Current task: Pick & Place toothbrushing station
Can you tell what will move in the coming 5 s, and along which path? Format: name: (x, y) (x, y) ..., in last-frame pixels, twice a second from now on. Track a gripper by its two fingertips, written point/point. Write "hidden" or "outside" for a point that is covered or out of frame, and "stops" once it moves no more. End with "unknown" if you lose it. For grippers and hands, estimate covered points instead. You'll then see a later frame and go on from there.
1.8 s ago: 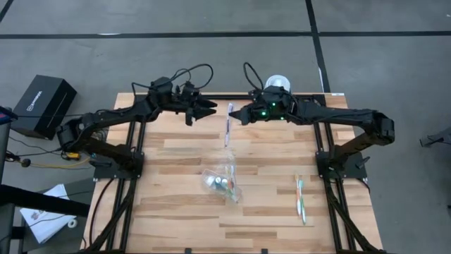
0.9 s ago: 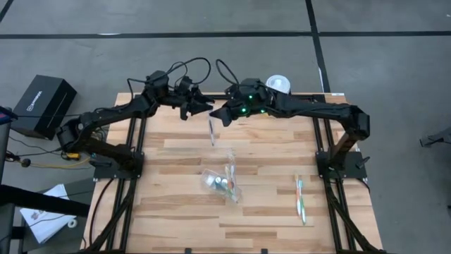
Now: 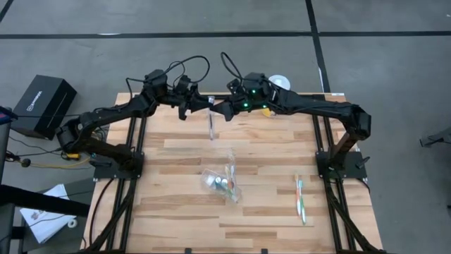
purple and white toothbrush: (211, 118) (210, 116) (203, 105) (192, 128) (197, 150) (205, 164) (208, 171) (210, 175) stops
robot's left gripper: (213, 103)/(213, 104) (211, 100)/(211, 101) (200, 90)/(200, 92) (187, 114)/(187, 115) (194, 136)/(194, 137) (205, 151)/(205, 153) (210, 159)/(210, 161) (212, 162)/(213, 166) (211, 154)/(212, 163) (198, 129)/(196, 138) (206, 116)/(205, 124)
robot's right gripper: (210, 110)/(210, 109) (227, 104)/(230, 100) (253, 89)/(257, 85) (255, 90)/(258, 86) (254, 94)/(256, 91) (253, 98)/(255, 94) (253, 100)/(255, 96) (253, 101)/(254, 97) (253, 101)/(254, 97) (280, 107)/(285, 105) (292, 153)/(297, 152)

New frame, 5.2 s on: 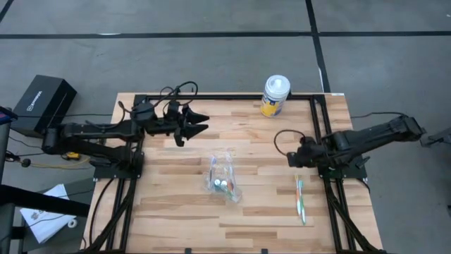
orange and white toothbrush: (298, 196) (298, 196) (298, 196) (298, 196) (297, 193) (280, 169) (258, 139) (238, 119) (222, 115) (209, 114) (206, 115)
robot's left gripper: (209, 118)/(208, 126) (211, 119)/(210, 126) (211, 121)/(210, 127) (211, 121)/(210, 128) (211, 121)/(210, 128) (211, 122)/(210, 129) (209, 119)/(208, 124) (209, 115)/(207, 121) (209, 108)/(207, 114) (208, 106)/(205, 111) (207, 105)/(205, 111)
robot's right gripper: (292, 164)/(298, 164) (295, 175)/(301, 176) (294, 177)/(300, 177) (292, 178)/(298, 179) (294, 176)/(297, 176) (282, 161)/(282, 161) (266, 115)/(266, 115) (229, 96)/(229, 96) (209, 93)/(209, 93) (207, 94)/(207, 94) (203, 95)/(203, 95)

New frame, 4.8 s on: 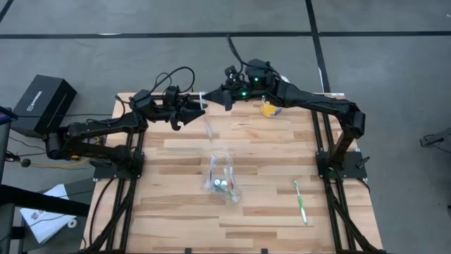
orange and white toothbrush: (206, 116) (206, 115) (206, 121) (206, 126) (206, 138) (205, 158) (207, 165) (209, 168) (211, 172) stops
robot's left gripper: (207, 105)/(205, 111) (207, 106)/(206, 110) (206, 107)/(206, 107) (208, 116)/(208, 116) (205, 132)/(205, 132) (205, 152)/(205, 152) (212, 165)/(212, 166) (212, 172)/(213, 175) (212, 169)/(213, 177) (212, 161)/(214, 170) (210, 146)/(214, 156)
robot's right gripper: (203, 97)/(203, 97) (203, 95)/(203, 95) (203, 95)/(203, 95) (214, 80)/(214, 77) (230, 75)/(231, 72) (228, 82)/(228, 79) (226, 95)/(225, 93) (225, 104)/(224, 101) stops

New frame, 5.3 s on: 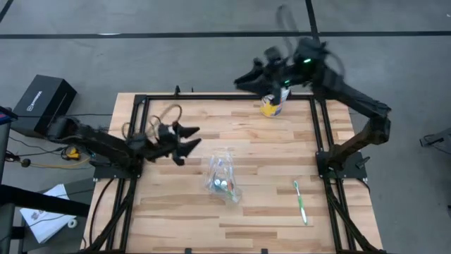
green and white toothbrush: (301, 203) (301, 203) (301, 203) (301, 203) (301, 203) (303, 206) (296, 206) (280, 176) (261, 139) (246, 127) (237, 123)
robot's left gripper: (201, 129)/(202, 140) (219, 119)/(219, 130) (239, 132)/(239, 141) (240, 133)/(240, 141) (239, 133)/(240, 142) (239, 135)/(239, 143) (239, 135)/(239, 144) (241, 132)/(240, 141) (242, 129)/(240, 138) (241, 119)/(239, 126) (239, 113)/(238, 119)
robot's right gripper: (236, 87)/(234, 83) (292, 94)/(295, 91) (300, 150)/(305, 148) (295, 175)/(299, 174) (296, 181)/(300, 180) (289, 190)/(294, 190) (290, 191)/(291, 191) (274, 173)/(275, 173) (268, 125)/(268, 125) (251, 109)/(251, 109) (237, 104)/(237, 104)

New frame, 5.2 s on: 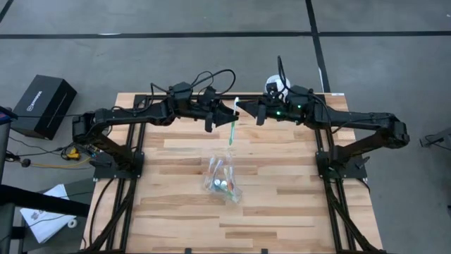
green and white toothbrush: (233, 122) (233, 121) (233, 121) (216, 122) (199, 124) (201, 155) (207, 168) stops
robot's left gripper: (239, 114)/(238, 118) (238, 113)/(238, 113) (238, 113)/(238, 113) (231, 109)/(231, 109) (202, 111)/(202, 111) (202, 148)/(202, 148) (210, 164)/(211, 164) (211, 171)/(211, 172) (211, 174)/(212, 175) (211, 172)/(214, 180) (205, 159)/(210, 172)
robot's right gripper: (237, 103)/(237, 103) (238, 103)/(238, 103) (237, 103)/(238, 102) (254, 93)/(254, 89) (265, 94)/(266, 91) (261, 102)/(262, 100) (255, 113)/(256, 110) stops

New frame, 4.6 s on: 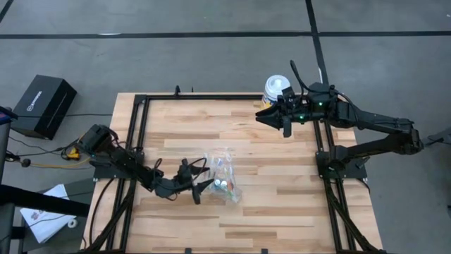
robot's left gripper: (210, 170)/(214, 180) (200, 151)/(205, 162) (169, 122)/(169, 127) (139, 139)/(132, 155) (129, 145)/(119, 160) (150, 160)/(142, 174) (177, 153)/(170, 164) (173, 144)/(164, 153) (164, 126)/(158, 136) (158, 113)/(155, 121) (156, 112)/(152, 121)
robot's right gripper: (256, 119)/(256, 115) (257, 115)/(256, 111) (278, 129)/(275, 124) (341, 132)/(335, 124) (352, 126)/(348, 119) (326, 135)/(323, 129) (325, 134)/(322, 127) (328, 133)/(325, 126) (329, 125)/(328, 119) (332, 121)/(333, 115) (308, 126)/(309, 122)

